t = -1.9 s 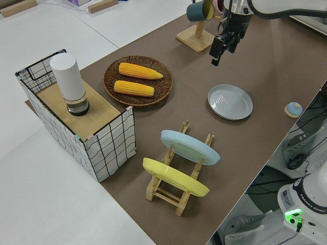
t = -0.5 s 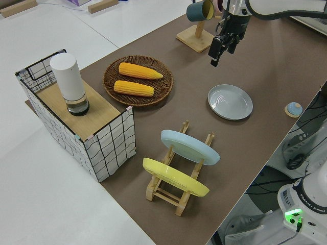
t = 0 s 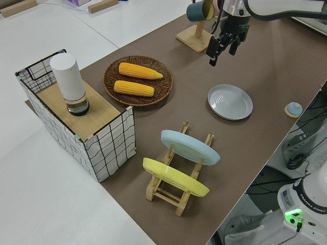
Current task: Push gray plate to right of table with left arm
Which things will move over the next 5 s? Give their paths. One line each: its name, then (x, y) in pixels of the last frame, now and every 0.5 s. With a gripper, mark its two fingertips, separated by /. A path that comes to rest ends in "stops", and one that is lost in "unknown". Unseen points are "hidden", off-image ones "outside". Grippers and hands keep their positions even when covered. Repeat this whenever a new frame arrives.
gray plate: (230, 102) (230, 102) (230, 102) (230, 102) (230, 102) (230, 102) (230, 102) (231, 102) (232, 101) (232, 100) (238, 93)
black robot gripper: (213, 65)/(232, 55) (210, 73)/(228, 62) (208, 81)/(224, 70) (209, 90)/(224, 79) (209, 99)/(224, 88) (210, 106)/(224, 95) (210, 113)/(224, 102) (213, 114)/(222, 106) (215, 113)/(219, 110) (215, 112)/(219, 110) (224, 104)/(227, 102)

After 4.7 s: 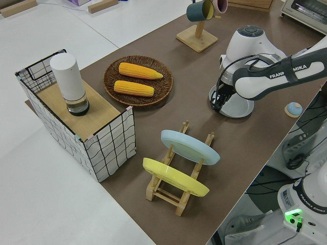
gray plate: (231, 100) (241, 89) (251, 79) (261, 68) (269, 62) (275, 57) (277, 55) (279, 54) stops
black robot gripper: (216, 111)/(219, 109) (229, 100)/(231, 98) (242, 89)/(244, 87) (255, 79)/(257, 76) (263, 73)/(266, 70) (271, 68)/(273, 65) (272, 67)/(275, 62) (274, 65)/(278, 60) (269, 59)/(275, 53) (257, 44)/(265, 38) (245, 30)/(254, 24)

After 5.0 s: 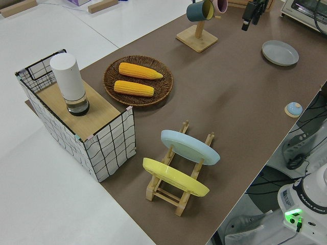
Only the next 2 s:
black robot gripper: (245, 30)/(254, 24) (222, 37)/(235, 30) (198, 44)/(215, 36) (180, 50)/(200, 42) (180, 53)/(200, 43)

